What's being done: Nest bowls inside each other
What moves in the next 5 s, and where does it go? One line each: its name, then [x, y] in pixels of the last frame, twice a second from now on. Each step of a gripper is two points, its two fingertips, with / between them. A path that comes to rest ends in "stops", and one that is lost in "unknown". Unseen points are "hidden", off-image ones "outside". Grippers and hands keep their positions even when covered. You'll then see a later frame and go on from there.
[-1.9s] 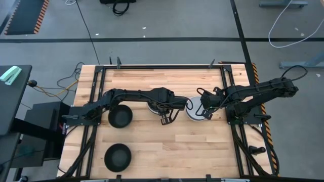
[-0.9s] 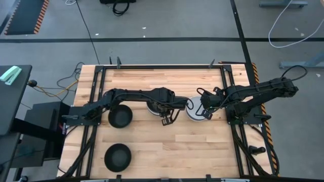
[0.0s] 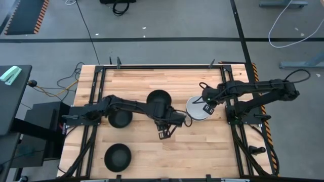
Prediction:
white bowl: [198, 108] [198, 108] [201, 109] [201, 112] [201, 116] [200, 116] [193, 107] [181, 95] [170, 90] [166, 94] [165, 99]
white bowl: [198, 110] [198, 110] [199, 111] [200, 114] [200, 117] [199, 117] [192, 108] [179, 97] [168, 92] [164, 95] [164, 101]
robot's left gripper: [162, 121]/[163, 125] [163, 131]/[164, 135] [163, 133]/[163, 137] [163, 132]/[164, 136] [163, 132]/[164, 136] [163, 132]/[164, 136] [161, 138]/[162, 141] [153, 142]/[153, 145] [146, 145]/[146, 148] [142, 150]/[143, 152] [140, 153]/[141, 155]
robot's right gripper: [208, 103]/[210, 100] [208, 104]/[210, 102] [208, 108]/[210, 106] [205, 110]/[206, 108] [205, 109]/[205, 109] [203, 110]/[203, 109] [197, 99]/[197, 98] [181, 87]/[182, 86] [173, 82]/[173, 81] [168, 85]/[169, 84] [166, 91]/[166, 91]

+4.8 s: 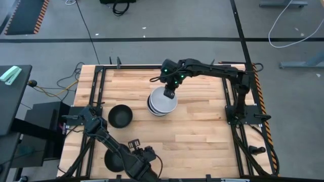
black bowl: [159, 102] [165, 102] [169, 103] [171, 104] [170, 103] [167, 101] stops
white bowl: [159, 104] [165, 104] [169, 105] [171, 105] [170, 104] [167, 102] stops
white bowl: [164, 100] [167, 99] [170, 99] [172, 100] [171, 99] [168, 97] stops
white bowl: [162, 101] [166, 101] [169, 102] [171, 102] [170, 101] [168, 100] stops
robot's left gripper: [141, 152]/[141, 154] [141, 153]/[141, 154] [141, 153]/[141, 154] [141, 152]/[142, 153] [143, 151]/[143, 152] [144, 150]/[144, 150] [145, 146]/[146, 147] [150, 136]/[151, 137] [153, 124]/[153, 125] [153, 114]/[154, 115] [128, 116]/[128, 117]
robot's right gripper: [166, 92]/[166, 91] [170, 91]/[170, 90] [174, 92]/[175, 92] [178, 93]/[178, 93] [173, 92]/[174, 89] [174, 92]/[176, 88] [177, 85]/[180, 80] [188, 95]/[190, 90] [201, 108]/[202, 102] [202, 117]/[203, 111] [202, 120]/[202, 114]

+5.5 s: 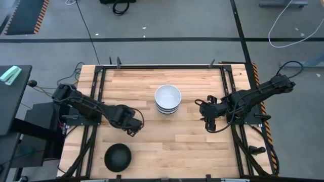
black bowl: [120, 116] [120, 116] [120, 116] [120, 117] [118, 117] [118, 114] [120, 108] [127, 100] [141, 91] [146, 88] [147, 88]
robot's left gripper: [125, 125]/[126, 125] [126, 126]/[128, 128] [126, 125]/[128, 126] [127, 125]/[129, 127] [125, 126]/[127, 128] [125, 126]/[125, 127] [129, 121]/[130, 122] [138, 106]/[138, 107] [149, 102]/[149, 102] [155, 97]/[155, 98] [155, 97]/[155, 98]
robot's right gripper: [201, 120]/[202, 113] [200, 119]/[201, 113] [200, 120]/[200, 113] [199, 119]/[200, 113] [199, 120]/[199, 113] [198, 120]/[199, 113] [198, 119]/[198, 113] [197, 116]/[197, 110] [196, 92]/[197, 91] [190, 78]/[190, 78] [180, 84]/[180, 84]

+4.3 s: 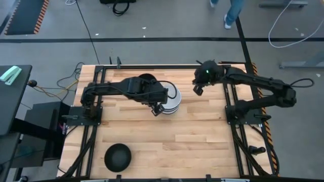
black bowl: [167, 101] [167, 101] [167, 101] [164, 103] [159, 108] [154, 112] [152, 114] [151, 114] [150, 113] [149, 114] [148, 115]
white bowl: [167, 102] [167, 102] [167, 102] [164, 105] [159, 109] [154, 114] [152, 116] [151, 115] [150, 115] [149, 115] [148, 116]
white bowl: [168, 97] [168, 97] [168, 97] [165, 100] [159, 104] [154, 109] [152, 111] [151, 110] [150, 110] [149, 110] [148, 111]
white bowl: [168, 100] [168, 100] [168, 100] [165, 102] [159, 107] [154, 111] [152, 113] [151, 113] [150, 112] [149, 113] [148, 114]
black bowl: [146, 87] [146, 88] [147, 89] [148, 92] [148, 96] [149, 100] [149, 103] [150, 104] [151, 106] [150, 107] [147, 107]
robot's left gripper: [154, 98]/[154, 98] [155, 97]/[155, 98] [155, 98]/[155, 98] [155, 103]/[155, 103] [154, 107]/[155, 108] [154, 111]/[154, 111] [155, 117]/[155, 117] [157, 120]/[157, 121] [156, 118]/[157, 119] stops
robot's right gripper: [193, 82]/[193, 82] [182, 80]/[182, 80] [176, 86]/[176, 86] [171, 94]/[171, 94] [167, 99]/[167, 99] [163, 103]/[163, 103] [162, 106]/[162, 106] [166, 105]/[166, 105] [168, 105]/[168, 105] stops

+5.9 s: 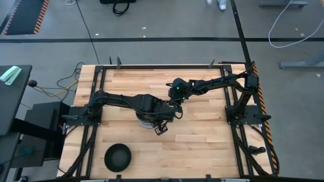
robot's left gripper: [156, 118]/[157, 121] [155, 119]/[156, 119] [155, 122]/[156, 122] [156, 121]/[156, 121] [156, 120]/[157, 123] [156, 118]/[157, 120] [155, 119]/[156, 121] [154, 118]/[156, 121] [155, 118]/[156, 120] [157, 118]/[158, 120] [152, 132]/[153, 133]

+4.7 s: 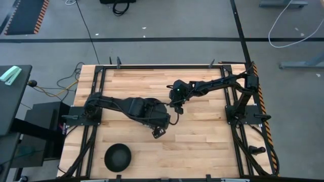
black bowl: [117, 158] [117, 158] [117, 158] [117, 158] [117, 158] [117, 158] [117, 158] [117, 158] [117, 159] [117, 157] [117, 151]
robot's left gripper: [156, 119]/[157, 120] [148, 143]/[148, 143] [138, 158]/[138, 158] [128, 156]/[130, 158] [132, 163]/[134, 164] [128, 164]/[130, 165] [127, 166]/[130, 167] [126, 167]/[128, 169] [128, 168]/[129, 168] [127, 166]/[127, 166] [127, 157]/[127, 157]
robot's right gripper: [170, 107]/[170, 106] [173, 108]/[173, 108] [172, 112]/[172, 111] [173, 114]/[172, 114] [173, 115]/[173, 114] [173, 120]/[173, 119] stops

